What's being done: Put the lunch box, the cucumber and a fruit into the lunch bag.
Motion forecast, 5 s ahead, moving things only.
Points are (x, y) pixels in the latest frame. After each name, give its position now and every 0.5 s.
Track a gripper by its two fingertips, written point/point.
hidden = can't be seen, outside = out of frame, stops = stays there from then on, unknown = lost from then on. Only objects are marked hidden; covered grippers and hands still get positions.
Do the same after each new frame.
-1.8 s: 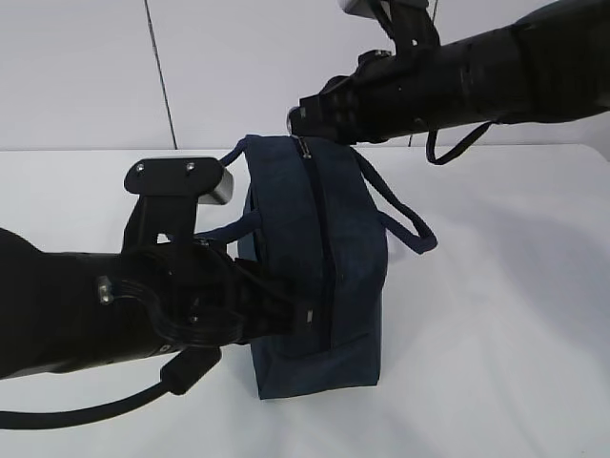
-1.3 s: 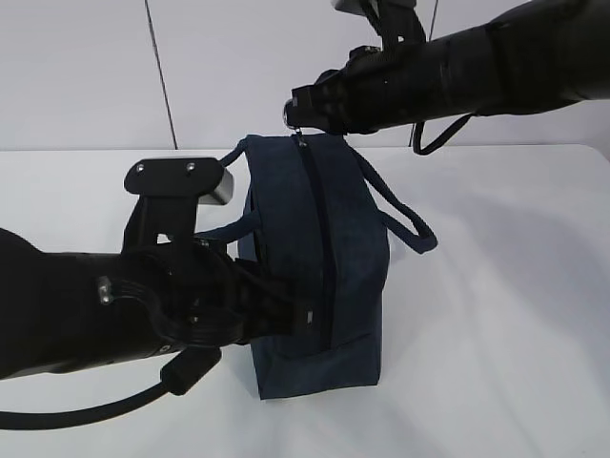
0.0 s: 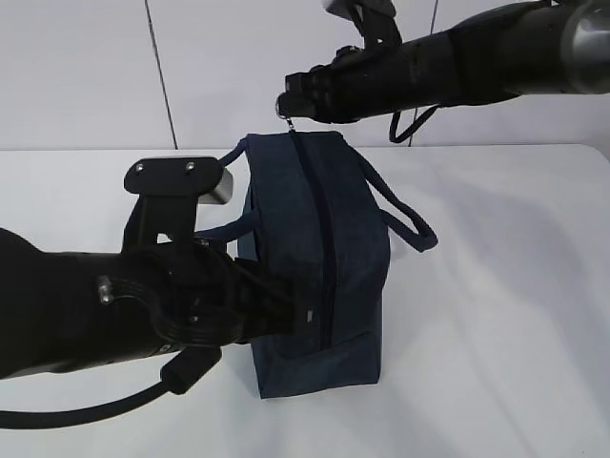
navy lunch bag: (315, 263) (316, 262) (317, 262) (318, 263) (318, 264) (319, 265) (320, 267) (322, 268) (323, 269) (315, 266) (280, 242)
robot's left gripper: (290, 297)/(290, 297) (289, 295)/(290, 295) (289, 295)/(290, 295) (290, 294)/(290, 294) (291, 295)/(291, 295) (290, 295)/(291, 295) (290, 294)/(290, 294) (291, 294)/(291, 294) (290, 292)/(290, 292) (286, 276)/(286, 276) (222, 225)/(222, 225)
robot's right gripper: (287, 107)/(287, 107) (299, 110)/(299, 110) (298, 119)/(298, 119) (303, 124)/(303, 124) (301, 129)/(301, 129) (301, 141)/(301, 141) (312, 159)/(312, 159) (312, 176)/(312, 176) (319, 183)/(319, 183) (321, 188)/(321, 188) (330, 164)/(330, 164)

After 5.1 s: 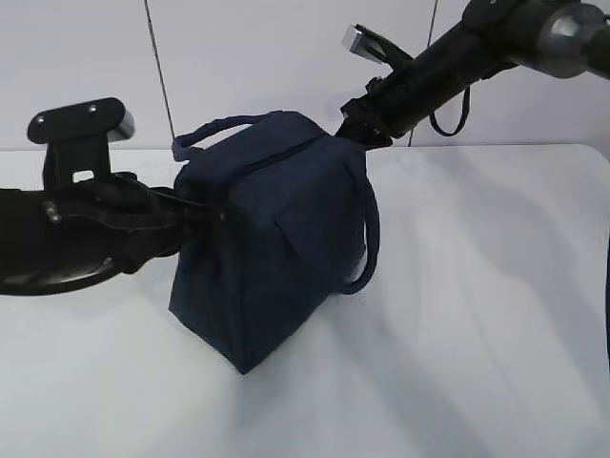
navy lunch bag: (270, 234) (243, 221) (220, 210) (213, 205) (213, 206) (213, 207) (213, 206) (216, 208) (222, 212) (215, 219) (215, 219)
robot's left gripper: (204, 217)/(204, 217) (147, 195)/(148, 195) (133, 176)/(133, 176) (128, 172)/(128, 172) (128, 172)/(128, 172) (128, 172)/(128, 172) (127, 172)/(128, 172) (131, 176)/(137, 175) (142, 175)/(172, 182) (92, 172)/(117, 197) outside
robot's right gripper: (330, 159)/(330, 159) (330, 155)/(330, 155) (329, 155)/(329, 155) (321, 168)/(321, 168) (319, 191)/(319, 191) (320, 197)/(323, 198) (332, 173)/(357, 174) (346, 172)/(373, 173) (351, 131)/(380, 133) (375, 84)/(407, 82) outside

